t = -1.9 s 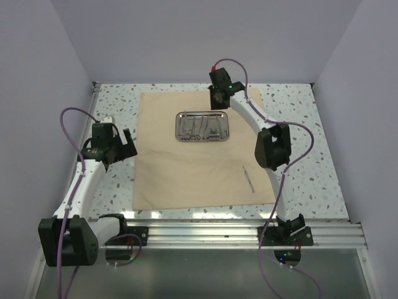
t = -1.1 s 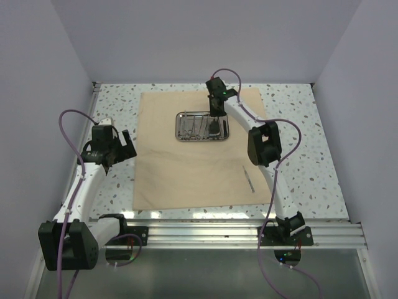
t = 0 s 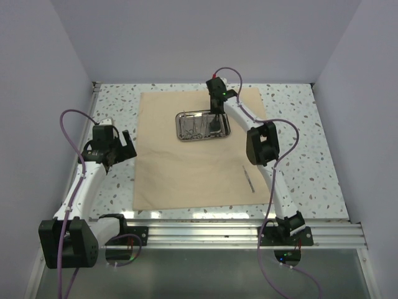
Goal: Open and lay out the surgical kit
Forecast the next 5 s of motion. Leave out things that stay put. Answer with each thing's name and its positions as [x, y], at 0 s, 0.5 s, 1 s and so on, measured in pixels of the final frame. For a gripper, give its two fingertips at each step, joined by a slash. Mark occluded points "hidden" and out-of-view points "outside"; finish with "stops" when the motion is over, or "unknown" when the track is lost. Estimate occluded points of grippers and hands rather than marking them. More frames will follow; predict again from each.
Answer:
steel scalpel handle: [220, 126] [220, 126] [220, 126] [233, 126] [244, 167] [245, 185] stops
robot's left gripper: [112, 159]/[133, 152] [114, 159]/[136, 152] [114, 160]/[135, 153] [113, 160]/[135, 153] [113, 159]/[135, 153] [113, 158]/[135, 152] [113, 158]/[136, 151] [115, 158]/[137, 152] [116, 158]/[138, 152] [118, 158]/[140, 153] [119, 158]/[141, 153]
robot's right gripper: [217, 112]/[219, 112] [220, 116]/[220, 116] [220, 115]/[220, 115] [234, 111]/[234, 111] [249, 167]/[249, 167] [238, 161]/[254, 161] [214, 115]/[225, 115] [204, 113]/[212, 113] [205, 115]/[208, 115] [206, 115]/[206, 115] [198, 106]/[215, 109]

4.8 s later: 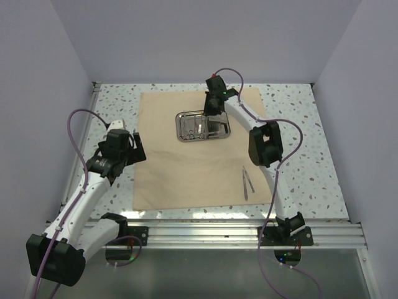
steel tweezers: [206, 126] [210, 126] [212, 126] [212, 126] [213, 126] [211, 127] [210, 127] [218, 147] [218, 177] [215, 179] [215, 179]
robot's right gripper: [206, 114]/[206, 114] [200, 108]/[218, 111] [204, 120]/[220, 122] [205, 123]/[217, 124] [211, 122]/[214, 122] [212, 122]/[213, 122] [208, 123]/[209, 123] [219, 144]/[220, 144] [216, 175]/[217, 175] [210, 173]/[217, 173] [199, 144]/[207, 144]

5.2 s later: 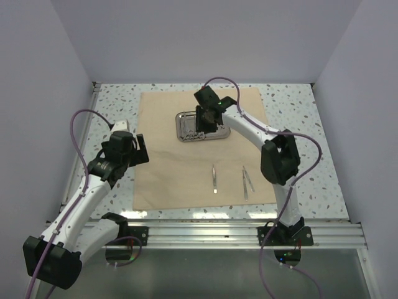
steel tweezers: [204, 126] [204, 126] [204, 126] [205, 126] [206, 126] [211, 134] [219, 177] stops
robot's right gripper: [198, 132]/[204, 132] [201, 122]/[207, 122] [202, 126]/[208, 127] [206, 127]/[207, 127] [206, 127]/[207, 127] [211, 123]/[212, 123] [219, 181]/[220, 180] [216, 178]/[218, 178] [207, 163]/[215, 162] [194, 125]/[201, 125] [201, 122]/[209, 122]

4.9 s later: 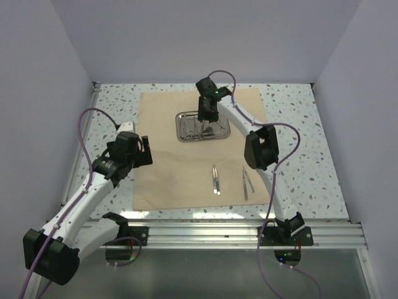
steel tweezers: [203, 126] [203, 126] [201, 126] [202, 122] [221, 135] [223, 177] [221, 181] stops
robot's left gripper: [125, 159]/[148, 156] [128, 160]/[151, 157] [133, 161]/[155, 160] [135, 160]/[156, 159] [152, 134]/[172, 134] [171, 119]/[189, 120] [179, 116]/[195, 117] [183, 114]/[195, 114] [185, 115]/[191, 115] [189, 114]/[189, 114] [188, 108]/[188, 108]
robot's right gripper: [202, 121]/[209, 122] [199, 122]/[206, 123] [203, 122]/[203, 122] [202, 111]/[202, 111] [220, 122]/[221, 122] [221, 171]/[222, 171] [214, 167]/[228, 165] [217, 160]/[231, 158] [224, 162]/[238, 160] [229, 163]/[242, 161] [230, 163]/[242, 162]

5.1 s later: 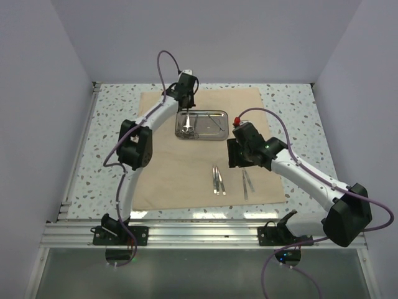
steel scissors: [188, 121] [184, 110] [170, 157] [165, 183] stops
steel scissors: [185, 126] [185, 126] [185, 126] [185, 126] [185, 126] [185, 126] [185, 126] [185, 126] [182, 124] [174, 126] [167, 160]
robot's left gripper: [188, 104]/[188, 104] [183, 92]/[183, 92] [168, 148]/[168, 148] [163, 152]/[176, 151] [178, 111]/[188, 112] [184, 111]/[193, 112] [184, 119]/[190, 120] [186, 116]/[187, 116] [184, 115]/[185, 115] [169, 117]/[170, 117] [163, 173]/[164, 173]
robot's right gripper: [230, 163]/[241, 162] [230, 163]/[242, 162] [229, 161]/[240, 160] [233, 163]/[244, 161] [242, 169]/[253, 168] [247, 170]/[259, 170] [246, 169]/[258, 169] [248, 168]/[259, 168] [247, 166]/[258, 166] [242, 165]/[251, 165] [236, 165]/[245, 164]

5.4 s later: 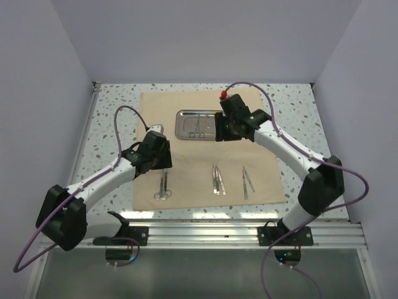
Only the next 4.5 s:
steel scalpel handle: [215, 123] [215, 123] [215, 123] [214, 123] [212, 125] [212, 126] [223, 124] [247, 173] [247, 178] [246, 183]
robot's left gripper: [158, 163]/[171, 162] [148, 161]/[160, 160] [142, 169]/[154, 168] [142, 170]/[154, 169] [140, 170]/[154, 169] [140, 170]/[154, 169] [140, 170]/[154, 169] [158, 145]/[173, 146] [193, 107]/[205, 107] [194, 116]/[205, 117]
robot's right gripper: [217, 138]/[226, 137] [204, 112]/[212, 112] [205, 117]/[213, 116] [208, 114]/[213, 114] [209, 115]/[209, 115] [211, 116]/[211, 116] [223, 111]/[223, 111] [245, 161]/[245, 161] [237, 164]/[258, 163] [249, 168]/[272, 169]

